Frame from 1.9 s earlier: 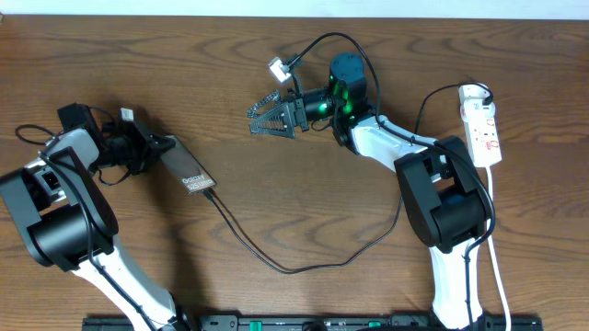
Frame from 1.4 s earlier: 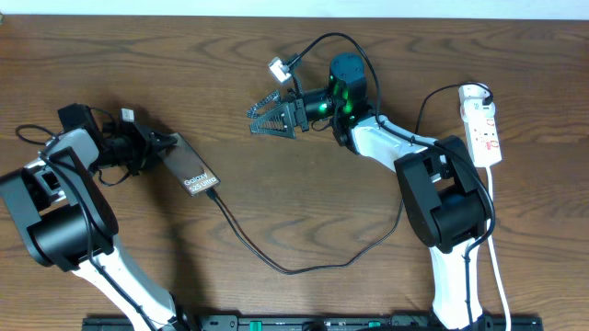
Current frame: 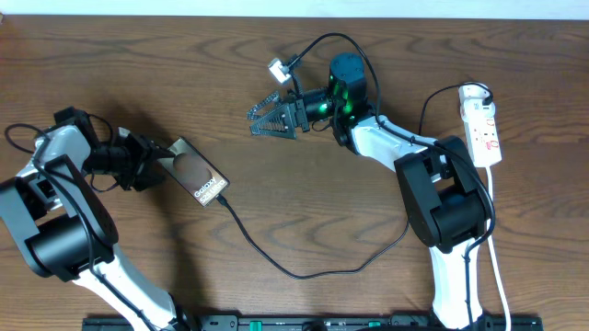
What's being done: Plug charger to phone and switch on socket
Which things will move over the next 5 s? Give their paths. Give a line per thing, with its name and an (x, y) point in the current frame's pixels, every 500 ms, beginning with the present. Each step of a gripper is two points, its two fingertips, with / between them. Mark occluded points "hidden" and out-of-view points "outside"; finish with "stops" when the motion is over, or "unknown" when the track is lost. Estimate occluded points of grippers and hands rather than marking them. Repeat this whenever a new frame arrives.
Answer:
robot's left gripper: (162, 176)/(172, 156) (131, 146)/(148, 123) (156, 129)/(176, 112) stops
robot's right gripper: (252, 128)/(249, 117) (250, 128)/(254, 127) (289, 130)/(317, 138) (505, 40)/(549, 59) (522, 86)/(537, 109) (487, 104)/(512, 123) (473, 105)/(505, 119) (472, 107)/(504, 120) (465, 112)/(493, 125) (464, 108)/(492, 121) (460, 108)/(489, 120)

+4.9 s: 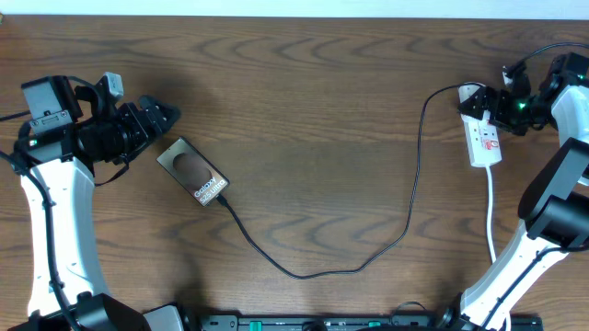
robot's left gripper: (155, 131)/(179, 112) (155, 131)/(179, 112) (155, 132)/(179, 112) (155, 132)/(179, 112) (155, 132)/(179, 112) (155, 132)/(179, 112) (155, 132)/(179, 112) (155, 132)/(179, 112) (158, 145)/(192, 130) (165, 153)/(205, 153) (164, 182)/(203, 182)
robot's right gripper: (460, 108)/(489, 120) (460, 108)/(489, 120) (460, 109)/(490, 124) (490, 95)/(526, 114) (504, 93)/(546, 115) (536, 78)/outside stops

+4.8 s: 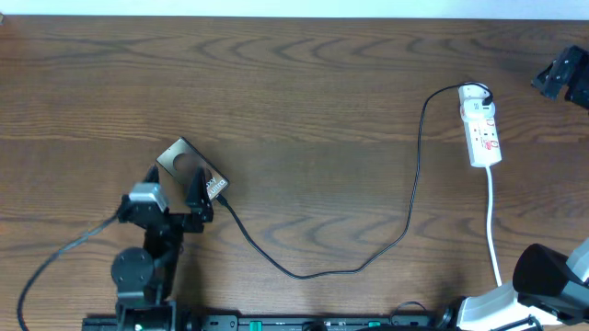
robot's left gripper: (160, 169)/(201, 170) (163, 188)/(202, 187) stops
robot's right gripper: (537, 79)/outside (537, 79)/outside (537, 79)/outside (537, 79)/outside (537, 79)/outside (545, 54)/outside (478, 128)/(536, 138) (451, 185)/(500, 195) (445, 193)/(491, 203) (445, 193)/(491, 203) (434, 194)/(479, 200)

